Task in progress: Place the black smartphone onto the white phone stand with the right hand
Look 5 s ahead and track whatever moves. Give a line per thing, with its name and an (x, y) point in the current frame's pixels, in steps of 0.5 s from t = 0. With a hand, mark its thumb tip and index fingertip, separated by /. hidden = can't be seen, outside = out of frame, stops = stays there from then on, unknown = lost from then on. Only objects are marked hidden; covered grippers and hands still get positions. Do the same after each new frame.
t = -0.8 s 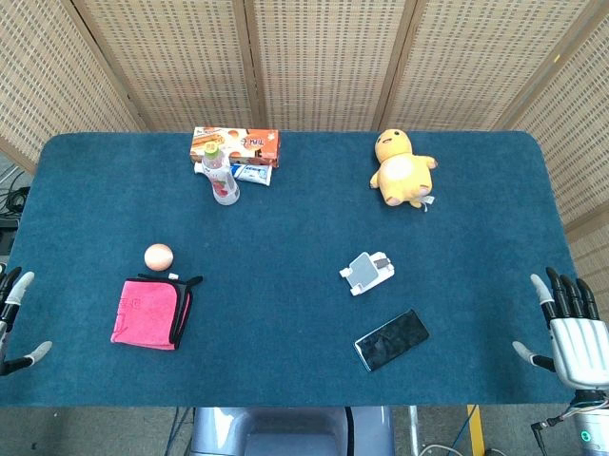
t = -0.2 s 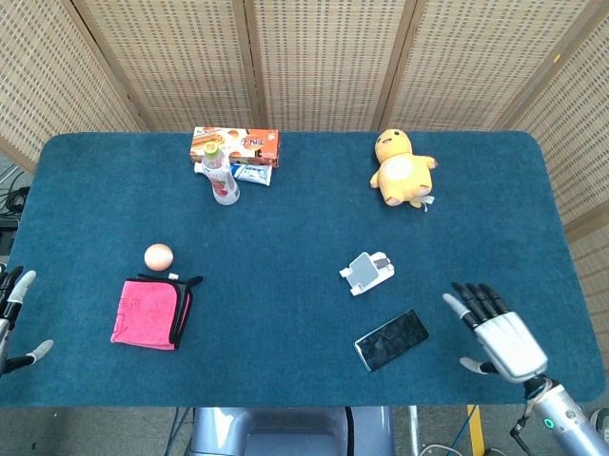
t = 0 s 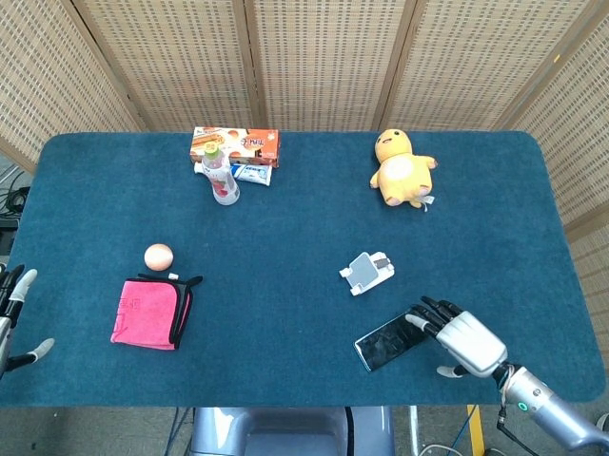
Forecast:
black smartphone: (391, 340) (391, 340) (391, 340) (391, 341) (390, 345) (391, 340) (391, 331) (383, 336) (371, 330) (377, 295) (383, 277)
left robot hand: (53, 340)/(35, 271) (56, 337)/(41, 269) (57, 337)/(42, 268) (58, 337)/(42, 268) (57, 337)/(42, 268) (57, 337)/(41, 268) (56, 337)/(40, 268) (55, 337)/(38, 267) (54, 336)/(38, 265) (51, 329)/(32, 260) (53, 326)/(33, 257)
right robot hand: (439, 370)/(406, 317) (423, 364)/(391, 320) (417, 362)/(384, 321) (413, 360)/(380, 322) (411, 362)/(381, 326) (408, 357)/(387, 323) (402, 350)/(386, 318) (393, 355)/(380, 321) (382, 350)/(368, 316) (384, 316)/(367, 284) (390, 294)/(368, 270)

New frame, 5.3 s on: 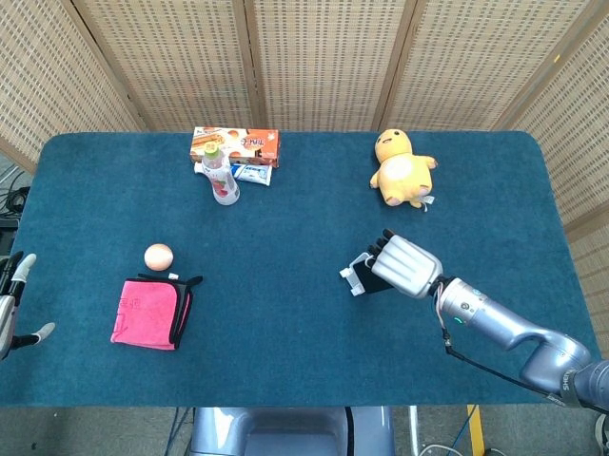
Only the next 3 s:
black smartphone: (385, 269) (377, 267) (370, 267) stops
right robot hand: (394, 283)/(369, 264) (383, 280)/(360, 268) (377, 281)/(352, 266) (375, 281)/(351, 265) (380, 280)/(356, 263) (415, 283)/(392, 258) (461, 288)/(436, 257)

